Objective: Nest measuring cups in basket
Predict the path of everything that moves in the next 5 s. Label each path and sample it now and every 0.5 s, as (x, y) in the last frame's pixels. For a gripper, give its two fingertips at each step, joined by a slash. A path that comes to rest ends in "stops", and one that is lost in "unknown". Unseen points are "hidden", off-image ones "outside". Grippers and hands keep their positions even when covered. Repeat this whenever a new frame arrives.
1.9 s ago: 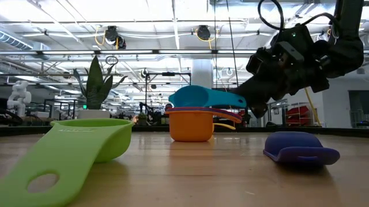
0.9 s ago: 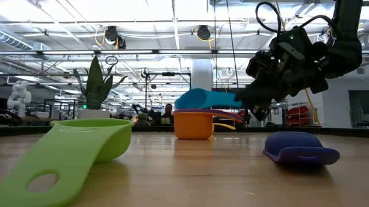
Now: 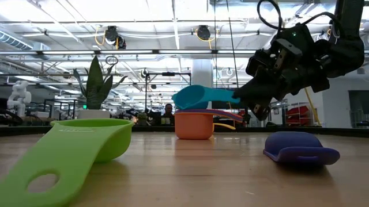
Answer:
orange measuring cup: (198, 124) (197, 124) (197, 123) (196, 122) (192, 124) (191, 124) (190, 124) (188, 124) stops
magenta measuring cup: (199, 119) (199, 119) (199, 118) (198, 118) (194, 119) (192, 120) (192, 120) (189, 119) stops
teal measuring cup: (200, 97) (200, 103) (200, 108) (200, 114) (195, 115) (193, 116) (193, 116) (190, 115) stops
robot's left gripper: outside outside outside outside outside outside outside outside outside outside (148, 32)/(147, 34)
robot's right gripper: (238, 94)/(237, 95) (233, 94)/(232, 101) (217, 102)/(219, 110) (220, 108)/(223, 111) (217, 101)/(220, 104) (220, 105)/(223, 105) (221, 119)/(223, 116) (221, 116)/(221, 115) (225, 118)/(222, 116) (225, 116)/(221, 113) (216, 77)/(217, 73)

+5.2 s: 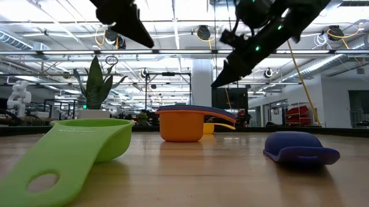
yellow measuring cup: (210, 128) (210, 128) (210, 128) (210, 128) (206, 118) (202, 96) (194, 71) (192, 57) (191, 57) (192, 65) (189, 86)
robot's left gripper: (154, 44)/(154, 47) (154, 70)/(155, 75) (158, 74)/(158, 78) (158, 74)/(158, 78) (158, 73)/(158, 77) (157, 69)/(157, 72) (139, 48)/(139, 45) (137, 36)/(135, 29) (140, 16)/(135, 3) (142, 7)/outside (142, 7)/outside
robot's right gripper: (216, 85)/(220, 82) (223, 109)/(229, 106) (223, 124)/(229, 120) (223, 128)/(227, 125) (221, 114)/(224, 113) (222, 96)/(223, 96) (222, 76)/(221, 78) (223, 68)/(220, 70) (220, 68)/(217, 69) (223, 76)/(220, 77) (218, 97)/(216, 96)

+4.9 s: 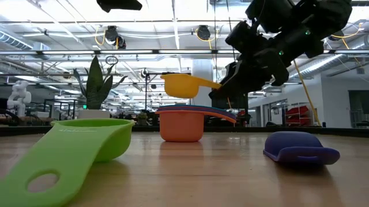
yellow measuring cup: (189, 85) (191, 94) (190, 110) stops
robot's left gripper: (142, 7)/outside (142, 7)/outside (142, 7)/outside (142, 8)/outside (142, 5)/outside (146, 1)/outside (159, 4)/outside (159, 4)/outside (158, 5)/outside outside (142, 30)/(106, 17)
robot's right gripper: (218, 95)/(215, 95) (221, 102)/(219, 101) (221, 102)/(218, 101) (222, 101)/(219, 101) (224, 81)/(222, 82) (227, 90)/(223, 93) (229, 107)/(223, 110) (231, 111)/(227, 112) (229, 108)/(226, 109) (234, 72)/(230, 76) (248, 30)/(239, 41)

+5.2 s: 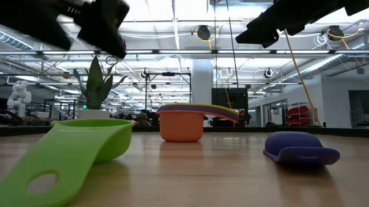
green measuring cup: (70, 155) (70, 155) (90, 140) (123, 102) (155, 63) (165, 60) (181, 71) (187, 90) (190, 105) (191, 108) (191, 108)
robot's left gripper: (126, 56)/(73, 47) (93, 118)/(11, 133) (62, 156)/(40, 164) (110, 107)/(109, 107) (153, 72)/(153, 72) (167, 66)/(168, 66) (191, 71)/(191, 71) (195, 95)/(196, 94) (192, 96)/(198, 93) (182, 66)/(187, 61) (180, 64)/(185, 59)
robot's right gripper: (249, 30)/(240, 40) (249, 30)/(240, 40) (249, 31)/(241, 41) (237, 50)/(235, 55) (221, 50)/(223, 52) (210, 49)/(215, 52) (244, 42)/(244, 45) (253, 41)/(254, 45) (254, 41)/(254, 45) (255, 41)/(251, 50) (236, 38)/(228, 50)

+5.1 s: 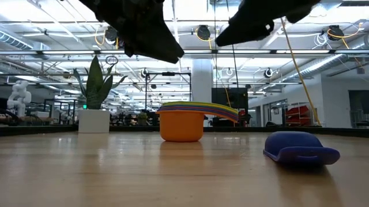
dark blue measuring cup: (299, 149) (299, 149) (299, 149) (299, 149) (299, 149) (303, 129) (308, 105) (292, 71) (263, 30) (240, 4) (227, 1)
robot's left gripper: (179, 61)/(184, 55) (174, 43)/(179, 33) outside outside outside outside outside outside (173, 11)/outside (192, 28)/(196, 18) (200, 31)/(211, 18)
robot's right gripper: (236, 31)/(224, 46) (299, 39)/(256, 53) (358, 133)/(286, 113) (325, 132)/(269, 110) (310, 169)/(267, 142) (288, 163)/(271, 149) (279, 111)/(278, 110) (258, 8)/(258, 8) outside outside outside

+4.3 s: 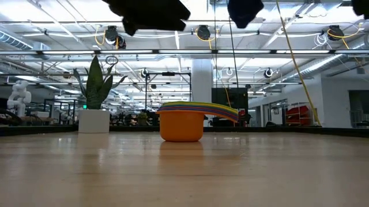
dark blue measuring cup: (245, 6) (232, 3) (225, 1) hidden hidden hidden (202, 8) (175, 17) (150, 13) (142, 13) (152, 20)
robot's left gripper: (186, 26)/(190, 15) (197, 35)/(206, 23) (205, 20)/(216, 8) (219, 18)/(229, 5) (222, 20)/(228, 13) (223, 18)/(223, 18) (199, 32)/(200, 31) (143, 60)/(143, 59) (119, 50)/(118, 49) (104, 50)/(102, 49) (117, 55)/(115, 54)
robot's right gripper: outside outside outside outside outside outside outside (238, 2)/(230, 23) (229, 2)/(218, 28) outside/(209, 17) outside/(212, 14)

